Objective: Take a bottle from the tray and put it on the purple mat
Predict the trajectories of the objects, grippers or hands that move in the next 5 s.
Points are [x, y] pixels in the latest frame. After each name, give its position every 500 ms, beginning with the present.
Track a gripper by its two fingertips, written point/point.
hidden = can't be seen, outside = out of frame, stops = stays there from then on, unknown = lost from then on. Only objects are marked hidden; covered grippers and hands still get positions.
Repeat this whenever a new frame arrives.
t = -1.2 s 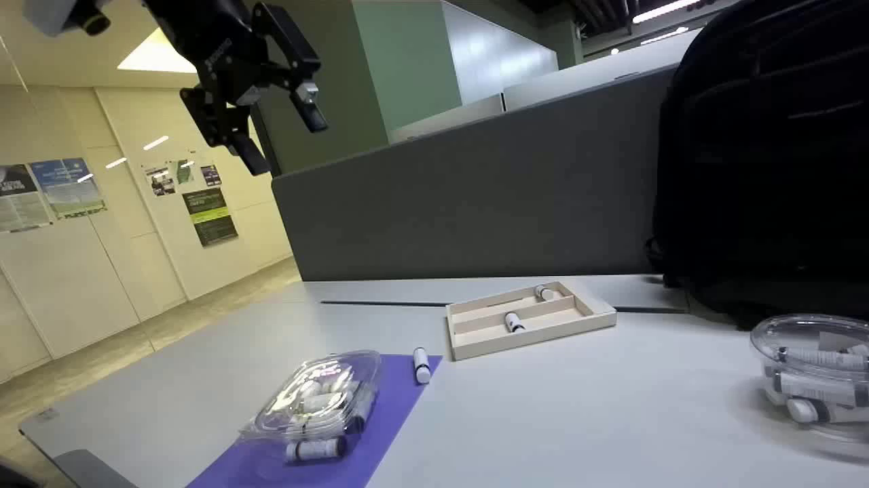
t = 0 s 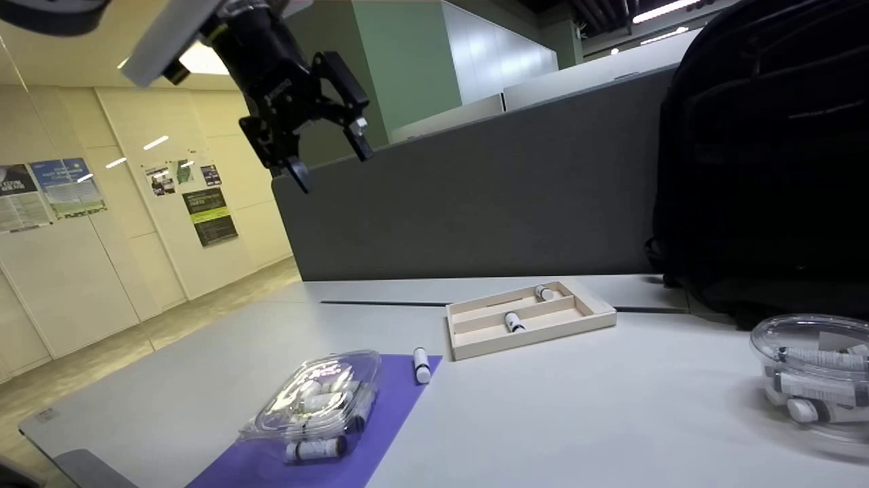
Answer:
small white bottle with dark band: [513, 323] [513, 323] [513, 323] [513, 323] [513, 323] [513, 323] [513, 323] [513, 323] [513, 323] [509, 314] [479, 300]
gripper: [366, 157]/[314, 187] [431, 228]/[381, 241] [465, 238]/[414, 245] [482, 236]/[432, 248] [508, 260]/[461, 278] [521, 290]/[473, 304] [530, 305]/[483, 315] [536, 320]/[489, 327] [530, 327]/[497, 332] [516, 317]/[503, 318] [491, 285]/[478, 287]

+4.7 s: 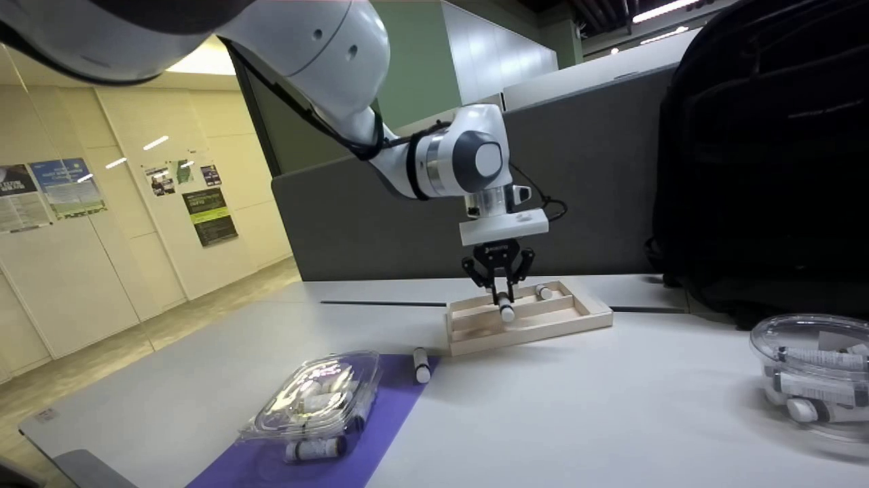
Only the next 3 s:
small white bottle with dark band: [505, 308] [456, 293] [415, 318] [393, 351] [397, 369] [405, 380] [412, 390]
gripper: [511, 302]/[499, 304] [463, 283]/[450, 284] [418, 313]/[404, 315] [394, 347]/[379, 350] [399, 358]/[384, 363] [409, 359]/[375, 369] [418, 322]/[365, 337]

